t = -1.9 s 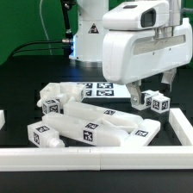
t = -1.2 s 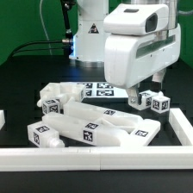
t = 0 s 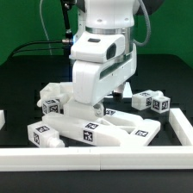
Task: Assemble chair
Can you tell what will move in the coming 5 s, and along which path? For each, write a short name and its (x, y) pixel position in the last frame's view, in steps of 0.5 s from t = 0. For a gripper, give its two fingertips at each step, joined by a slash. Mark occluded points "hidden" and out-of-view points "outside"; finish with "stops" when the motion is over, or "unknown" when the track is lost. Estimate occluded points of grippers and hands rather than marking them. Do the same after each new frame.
white chair backrest: (101, 124) (101, 124) (101, 124) (103, 119) (105, 111) (104, 103) (101, 94) (100, 91) (97, 89) (86, 92) (62, 81)
gripper: (101, 115)/(115, 102) (95, 118)/(110, 107) (91, 120)/(106, 108) (93, 120)/(104, 112) (98, 115)/(105, 110) (91, 90)/(95, 85) (89, 89)/(91, 84) (84, 86)/(83, 80) (79, 86)/(76, 79) (72, 87)/(73, 80) (46, 82)/(39, 77)

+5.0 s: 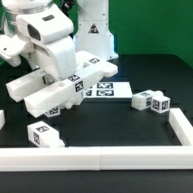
white chair backrest: (62, 81) (52, 80) (26, 68) (20, 68) (19, 80) (21, 91) (21, 93) stops
white chair seat with pegs: (62, 95) (62, 95) (62, 95) (62, 95) (62, 95) (66, 95) stops
gripper: (46, 82)/(39, 77) (39, 83)/(29, 79) (16, 74)/(6, 73) (10, 76)/(0, 74) (6, 85)/outside (11, 91)/(1, 89) (16, 92)/outside (17, 75)/(3, 64) (20, 80)/(15, 64) (26, 82)/(37, 63) (25, 82)/(43, 64)

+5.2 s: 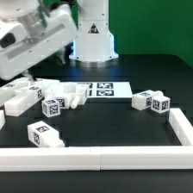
white chair seat with pegs: (67, 95) (67, 95) (67, 95) (67, 95) (67, 95) (68, 95) (71, 82) (72, 77) (93, 81) (126, 87) (149, 94)
white cube nut with tags: (51, 108) (51, 108) (51, 108) (51, 108) (51, 108) (54, 111) (55, 113) stops
gripper: (36, 79)/(59, 66) (42, 80)/(69, 72) (65, 87)/(91, 86) (71, 98)/(97, 96) (72, 98)/(98, 96) (83, 98)/(86, 97) (90, 83)/(91, 82) (86, 76)/(88, 76) (124, 75)/(125, 75) (126, 77)/(126, 77) (153, 84)/(152, 83)

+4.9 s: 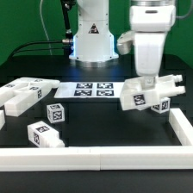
white chair seat with pegs: (149, 93) (151, 100) (153, 103) (151, 112) (149, 119) (155, 131) (157, 136) stops
gripper: (150, 83)/(150, 83) (144, 87)/(143, 86) (138, 95)/(136, 94) (127, 102)/(126, 101) (123, 111)/(121, 111) (126, 129)/(124, 129) (127, 135)/(125, 134) (136, 133)/(117, 129) (135, 103)/(103, 88) (124, 108)/(101, 90) (118, 107)/(112, 89)

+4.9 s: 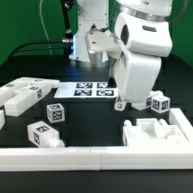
white chair leg: (146, 100) (146, 100) (146, 100) (146, 100) (146, 100) (146, 100) (146, 100) (146, 100) (146, 100) (143, 95) (136, 83)
gripper: (119, 107)/(110, 88) (110, 106)/(123, 91) (108, 102)/(132, 92) (109, 93)/(142, 92) (114, 92)/(145, 96) (116, 93)/(142, 100) (121, 91)/(140, 100) (124, 97)/(141, 107) (129, 97)/(146, 107) (134, 100)/(141, 104) (116, 79)/(125, 81)

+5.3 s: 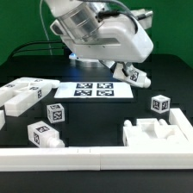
white chair leg: (131, 75) (132, 78) (146, 75) (167, 80) (177, 87) (175, 97) (179, 106) (182, 113) (182, 119) stops
gripper: (118, 73)/(128, 74) (109, 68)/(121, 69) (134, 66)/(150, 65) (164, 69)/(183, 68) (160, 73)/(179, 72) (163, 79)/(182, 79) (173, 91)/(191, 91) (176, 99)/outside (176, 106)/outside (176, 109)/outside (169, 109)/outside

